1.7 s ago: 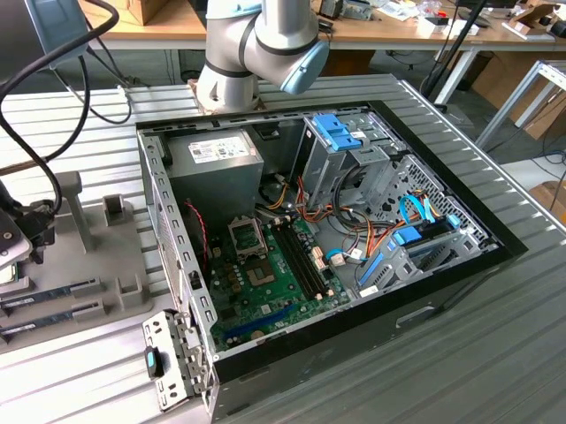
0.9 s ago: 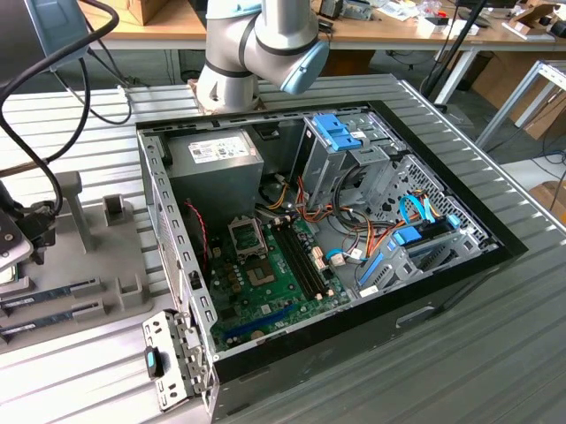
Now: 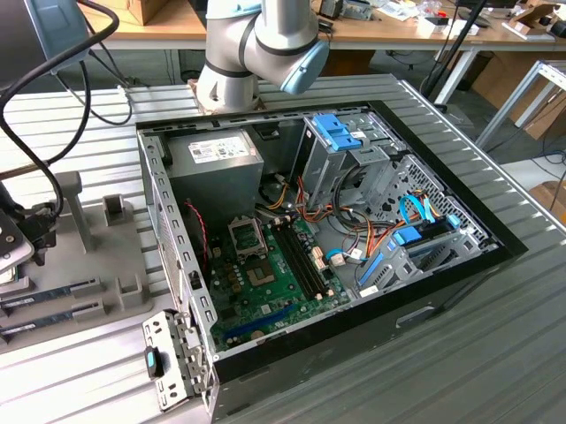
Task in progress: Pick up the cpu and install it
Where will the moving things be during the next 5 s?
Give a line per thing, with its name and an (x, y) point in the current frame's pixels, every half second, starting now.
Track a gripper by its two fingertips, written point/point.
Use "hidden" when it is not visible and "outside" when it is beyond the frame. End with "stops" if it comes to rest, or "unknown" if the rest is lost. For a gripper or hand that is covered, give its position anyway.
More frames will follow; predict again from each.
gripper: (40, 262)/outside (40, 263)/outside (37, 264)/outside (33, 266)/outside (32, 268)/outside (32, 268)/outside (32, 269)/outside (33, 270)/outside (33, 271)/outside (32, 272)/outside (28, 273)/outside

